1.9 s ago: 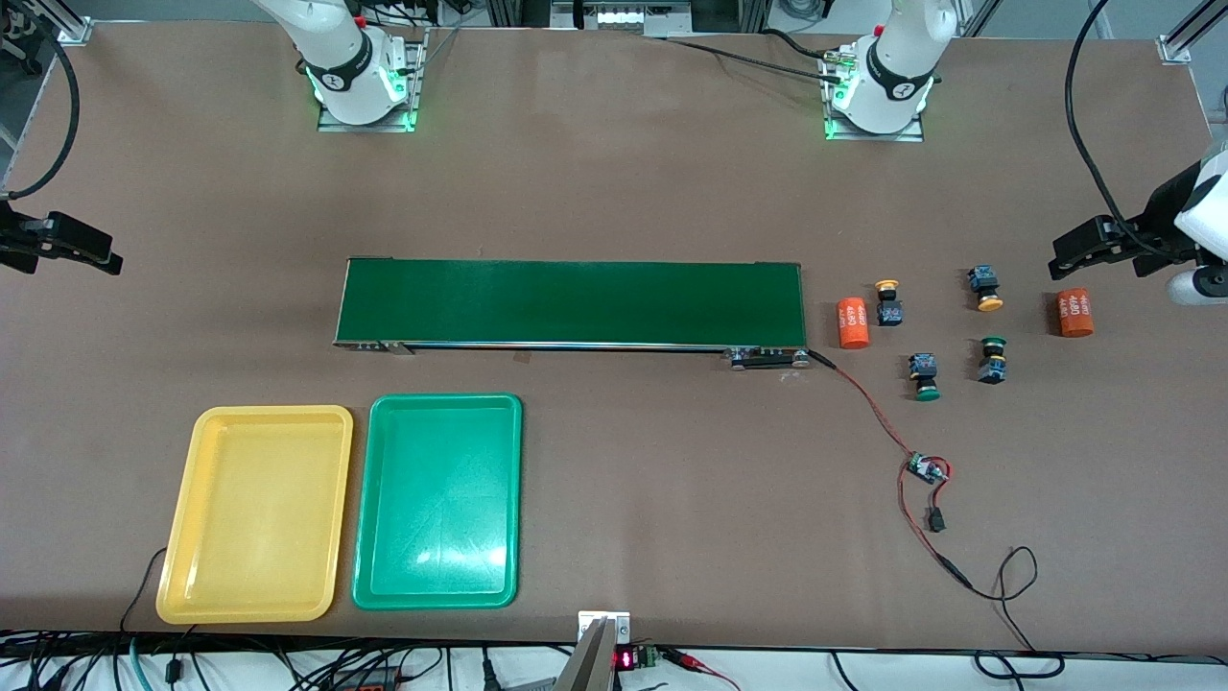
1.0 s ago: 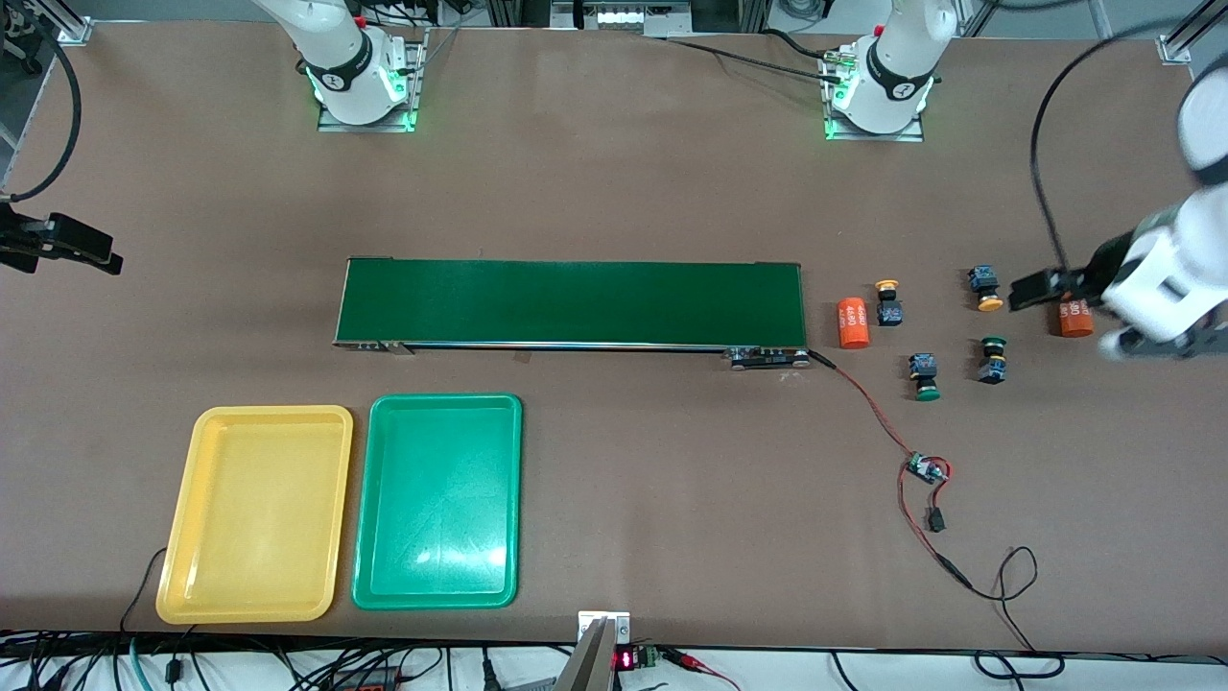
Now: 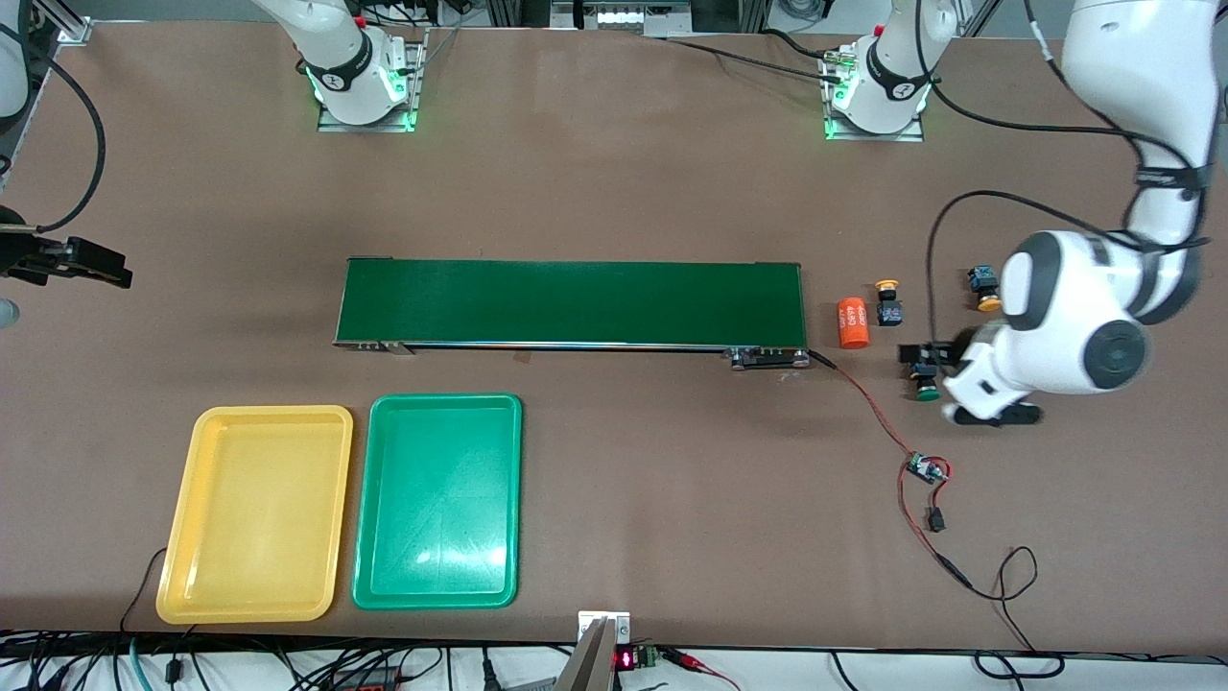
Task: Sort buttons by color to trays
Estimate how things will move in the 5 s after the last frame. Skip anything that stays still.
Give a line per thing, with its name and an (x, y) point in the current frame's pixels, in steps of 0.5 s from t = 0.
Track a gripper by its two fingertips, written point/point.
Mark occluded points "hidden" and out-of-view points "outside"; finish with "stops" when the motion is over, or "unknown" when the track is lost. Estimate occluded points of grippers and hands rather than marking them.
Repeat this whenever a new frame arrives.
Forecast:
orange cylinder: (852, 322) (852, 322) (852, 323) (854, 328) (841, 316) (771, 296) (765, 305) (748, 294) (738, 294) (727, 296) (716, 298)
robot's left gripper: (899, 353)/(952, 353) (846, 324)/(893, 327) (831, 318)/(876, 322) (844, 326)/(869, 328) (832, 304)/(857, 319) (766, 281)/(776, 306) (770, 288)/(770, 318) (787, 279)/(792, 331) (906, 321)/(944, 365) (892, 311)/(945, 318) (879, 306)/(928, 304)
robot's right gripper: (49, 278)/(126, 281) (60, 283)/(136, 285) (74, 286)/(150, 286) stops

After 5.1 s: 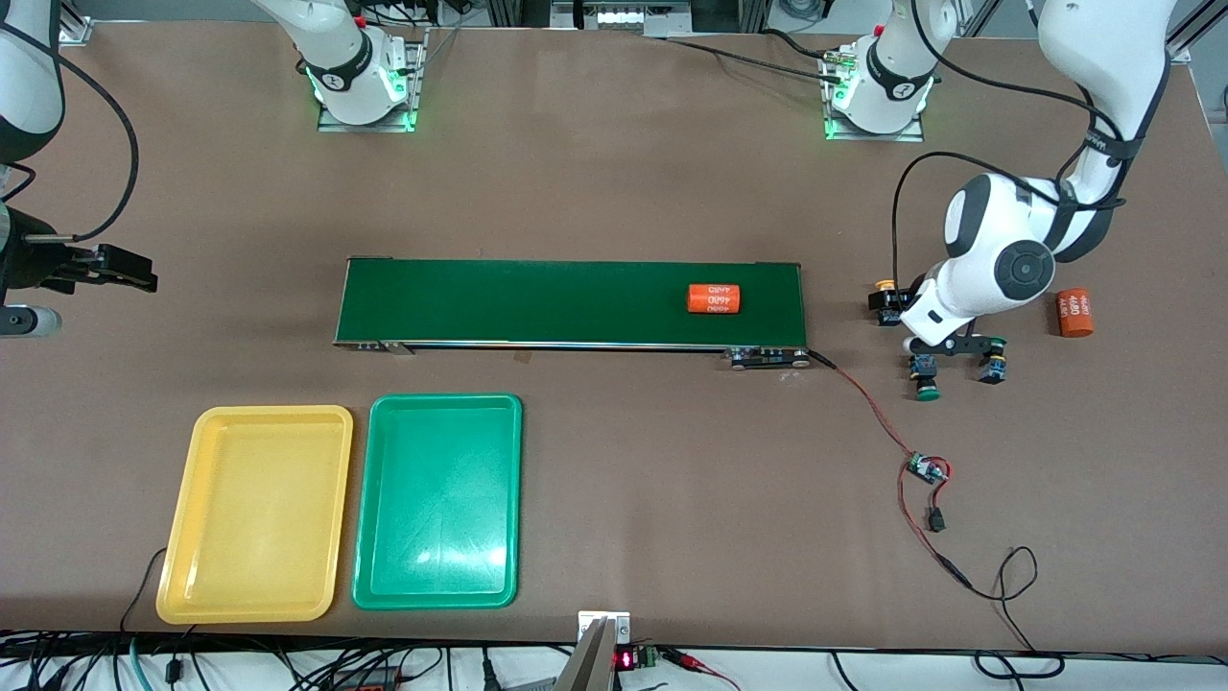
orange cylinder: (714, 298) (701, 298) (691, 298) (680, 298) (668, 298) (657, 298) (645, 298) (633, 298) (622, 298) (610, 298) (597, 298)
yellow push button: (888, 301) (888, 301) (896, 315) (892, 313) hidden hidden (747, 301) (735, 301) (724, 301) (712, 301) (701, 301)
robot's left gripper: (876, 306)/(925, 305) (867, 306)/(911, 302) (886, 320)/(906, 318) (874, 317)/(898, 319) (762, 301)/(783, 308) (744, 302)/(784, 314) (878, 337)/(931, 335) (982, 330)/(1034, 323) (968, 288)/(1016, 286) (961, 274)/(1007, 272) (955, 277)/(990, 276)
robot's right gripper: (75, 286)/(151, 285) (76, 286)/(152, 285) (77, 287)/(153, 285) (79, 287)/(155, 285) (79, 287)/(155, 285) (79, 287)/(154, 285) (79, 282)/(154, 280) (108, 273)/(176, 270) (147, 243)/(208, 241) (224, 227)/(284, 230) (286, 236)/(346, 236)

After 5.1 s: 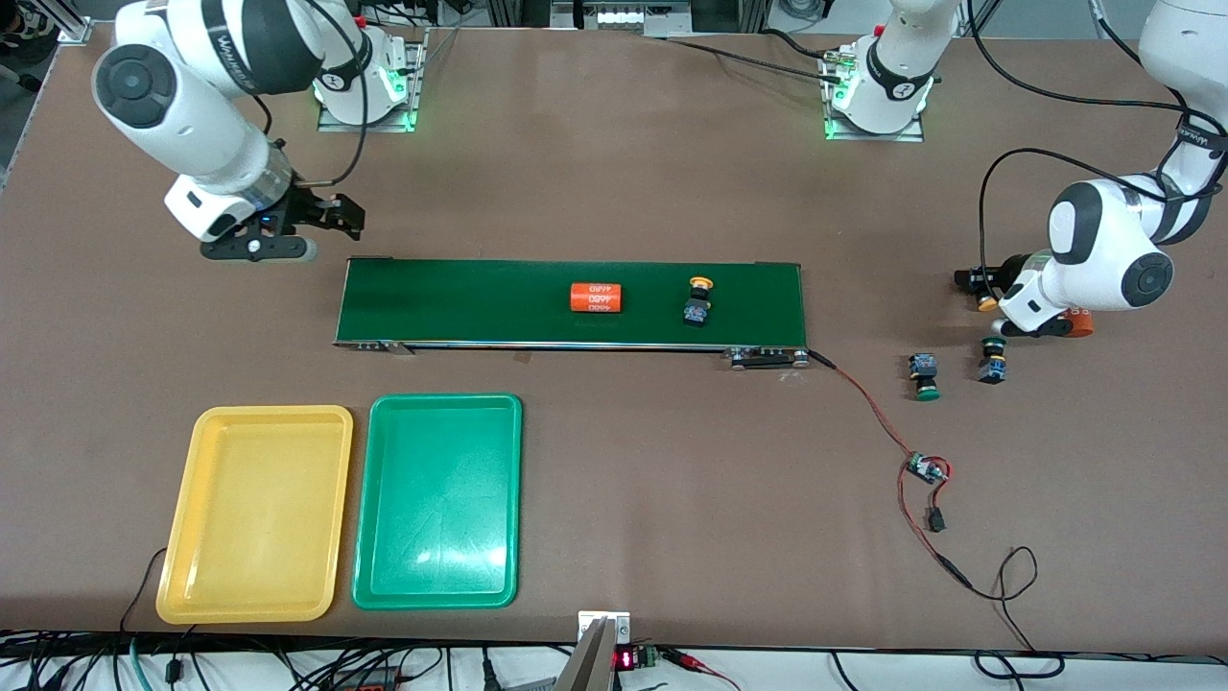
orange cylinder: (595, 298) (582, 298) (570, 297) (558, 296) (547, 296) (535, 296) (524, 296) (513, 296) (502, 296) (492, 296) (481, 296)
yellow push button: (698, 301) (685, 301) (674, 299) (661, 299) (650, 299) (639, 299) (627, 299) (615, 299) (604, 299) (594, 299) (582, 299)
yellow push button: (984, 288) (992, 298) hidden (781, 298) hidden hidden hidden (714, 299) (706, 299) (695, 299) (684, 299)
green push button: (925, 376) (925, 376) (925, 376) (925, 376) (925, 376) (925, 376) (925, 376) (925, 376) (925, 377) (925, 378) (875, 352)
robot's left gripper: (956, 277)/(985, 276) (979, 293)/(999, 295) (886, 308)/(908, 320) (763, 277)/(784, 287) (735, 282)/(757, 287) (734, 301)/(779, 309) (854, 346)/(905, 343) (908, 380)/(957, 382) (900, 374)/(943, 378) (910, 376)/(932, 378) (867, 347)/(890, 353)
robot's right gripper: (295, 236)/(355, 235) (313, 233)/(372, 235) (313, 234)/(372, 236) (310, 236)/(369, 238) (310, 236)/(369, 238) (310, 236)/(369, 239) (310, 237)/(369, 240) (364, 255)/(421, 261) (418, 251)/(472, 256) (436, 259)/(489, 265) (441, 266)/(495, 271)

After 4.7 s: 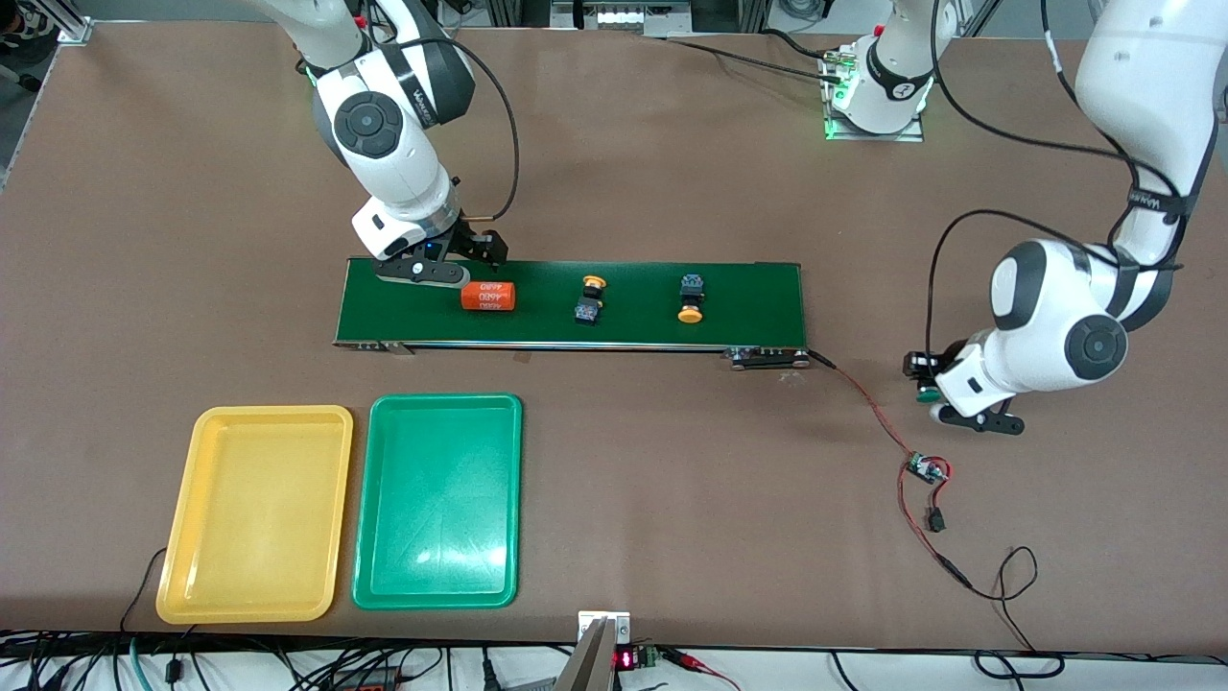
orange cylinder: (487, 296) (476, 296) (464, 296) (452, 296) (441, 294) (429, 294) (418, 294) (408, 294) (398, 294) (387, 294) (375, 294)
yellow push button: (589, 299) (578, 299) (566, 299) (556, 299) (545, 299) (533, 299) (522, 299) (511, 299) (401, 332) (274, 372) (210, 444)
yellow push button: (691, 299) (678, 298) (666, 298) (656, 298) (645, 298) (634, 298) (622, 298) (611, 298) (600, 298) (589, 298) (577, 298)
green push button: (925, 378) (840, 333) (767, 295) (760, 299) (758, 298) (751, 298) (739, 298) (728, 298) (717, 298) (706, 298) (694, 298)
green push button: hidden hidden (992, 359) (992, 359) (992, 359) (992, 359) (992, 359) (992, 359) (995, 362) (996, 363) (908, 333)
robot's left gripper: (906, 371)/(929, 375) (808, 321)/(832, 327) (766, 292)/(789, 296) (755, 294)/(778, 297) (751, 304)/(795, 307) (917, 351)/(972, 347) (991, 359)/(1044, 357) (973, 354)/(1023, 358) (976, 356)/(1004, 362) (990, 362)/(1007, 368) (908, 337)/(926, 345)
robot's right gripper: (438, 263)/(492, 269) (450, 268)/(503, 273) (463, 276)/(515, 282) (466, 280)/(518, 288) (478, 275)/(531, 278) (480, 282)/(531, 286) (488, 298)/(536, 302) (492, 308)/(517, 309) (412, 336)/(439, 338) (256, 383)/(283, 384) (198, 451)/(225, 450)

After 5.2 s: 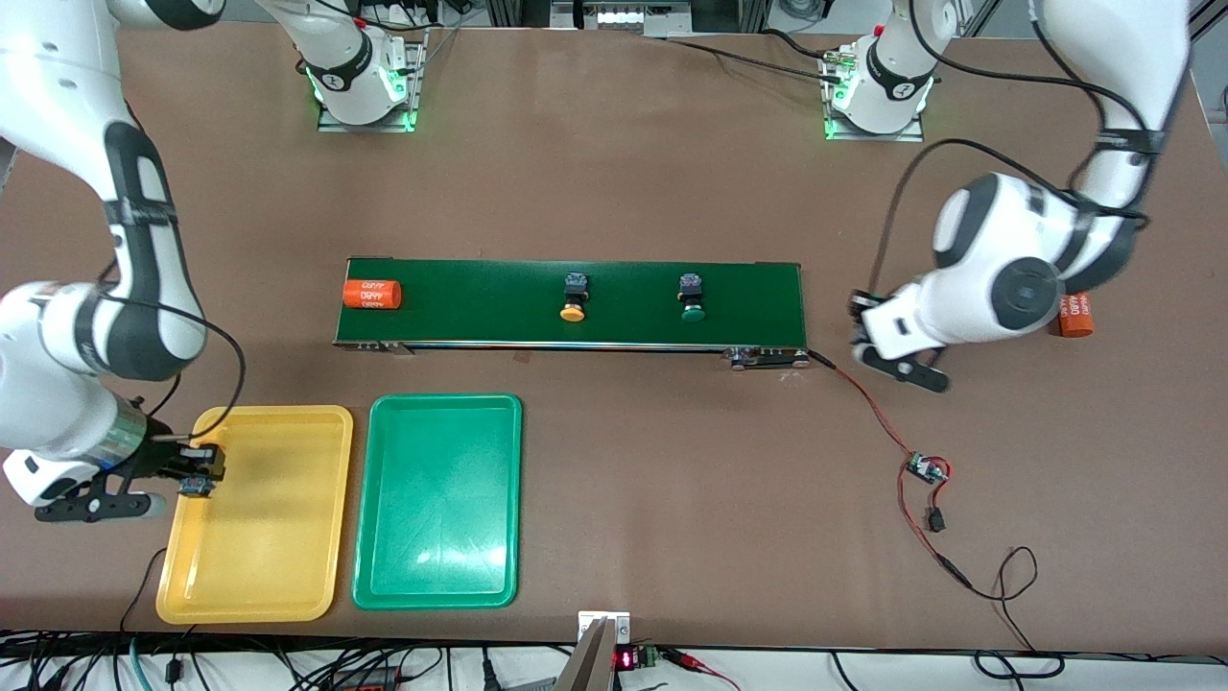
orange cylinder: (370, 294) (360, 294) (347, 292) (332, 292) (286, 302) stops
yellow push button: (198, 470) (218, 478) (226, 478) stops
yellow push button: (574, 298) (563, 296) (551, 296) (539, 296) (528, 296) (517, 296) (505, 296) (494, 296) (482, 296) (471, 296) (460, 295)
green push button: (691, 298) (680, 298) (668, 298) (656, 296) (645, 296) (634, 296) (622, 296) (611, 296) (599, 296) (587, 296) (576, 296)
green push button: (867, 321) (769, 294) (758, 298) (751, 298) (741, 298) (728, 298) (717, 298) (705, 298) (695, 298) (683, 296) (671, 296)
orange cylinder: (1074, 313) (1074, 313) (1074, 313) (1074, 313) (1074, 313) (1074, 313) (1074, 313) (1074, 313) (1074, 313) (1074, 313) (995, 327)
robot's left gripper: (863, 319)/(880, 326) (758, 287)/(776, 291) (752, 289)/(769, 292) (752, 299)/(793, 304) (883, 342)/(934, 333) (1002, 343)/(1055, 330) (1074, 334)/(1124, 329) (1048, 330)/(1096, 332) (1051, 314)/(1098, 319) (1058, 312)/(1082, 315) (1056, 346)/(1081, 360)
robot's right gripper: (191, 475)/(219, 474) (207, 483)/(233, 481) (211, 483)/(247, 481) (209, 475)/(263, 472) (221, 421)/(275, 419) (270, 353)/(323, 356) (275, 292)/(328, 296) (273, 280)/(327, 284) (307, 265)/(360, 269) (383, 282)/(436, 285) (408, 303)/(460, 310)

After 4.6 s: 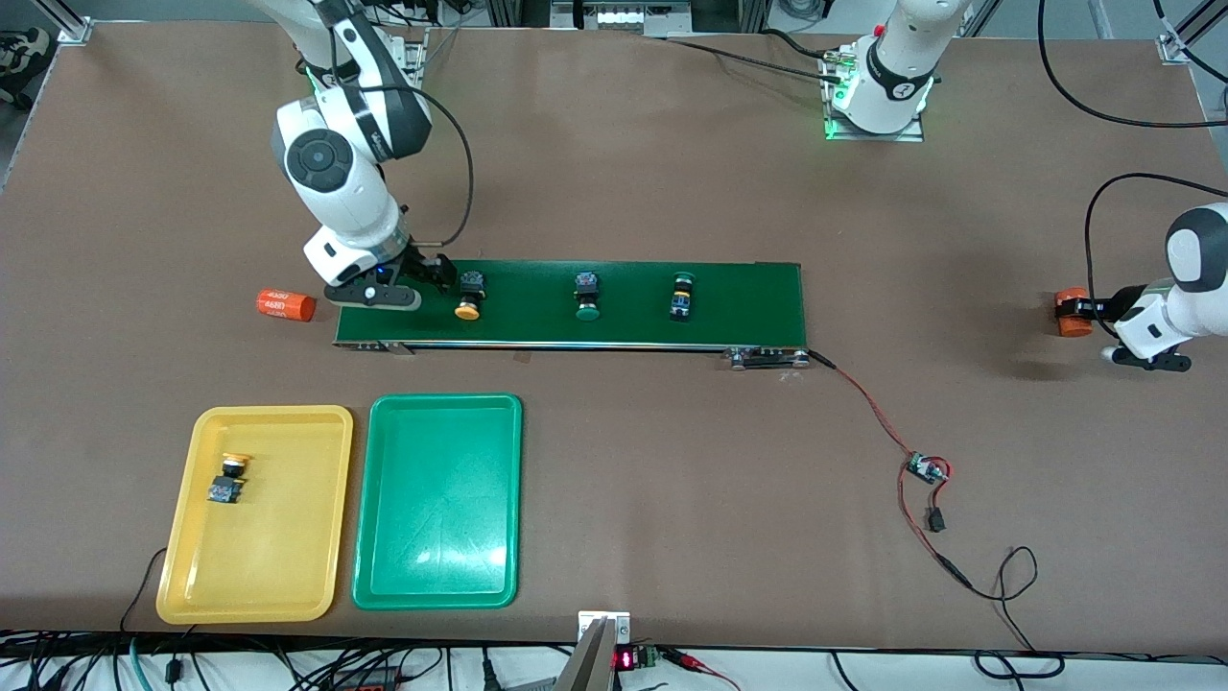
yellow push button: (470, 296) (459, 295) (449, 294) (439, 297) (421, 311) (359, 372) (286, 438) (262, 463) (287, 468) stops
green push button: (585, 296) (574, 296) (564, 296) (552, 295) (541, 294) (529, 294) (516, 294) (506, 294) (492, 294) (481, 294) (469, 294)
green push button: (681, 296) (670, 296) (658, 296) (646, 296) (635, 296) (623, 296) (610, 296) (598, 296) (586, 296) (573, 296) (563, 296)
orange cylinder: (1074, 313) (985, 329) (896, 344) (794, 319) (786, 301) (770, 295) (752, 294) (740, 295) (726, 300) (715, 301) (703, 299)
robot's left gripper: (1059, 313)/(1083, 315) (1047, 353)/(1071, 369) (902, 359)/(918, 384) (789, 300)/(791, 327) (784, 287)/(781, 314) (775, 282)/(771, 308) (758, 273)/(753, 309) (818, 325)/(833, 381) (854, 351)/(903, 399) (915, 347)/(990, 359) (1016, 358)/(1083, 345)
robot's right gripper: (387, 286)/(440, 290) (411, 302)/(463, 310) (425, 299)/(474, 305) (432, 304)/(455, 306) (416, 317)/(435, 319) (345, 376)/(366, 377) (278, 451)/(299, 451) (250, 477)/(270, 477) (264, 478)/(306, 476) (282, 402)/(339, 404) (342, 302)/(398, 308)

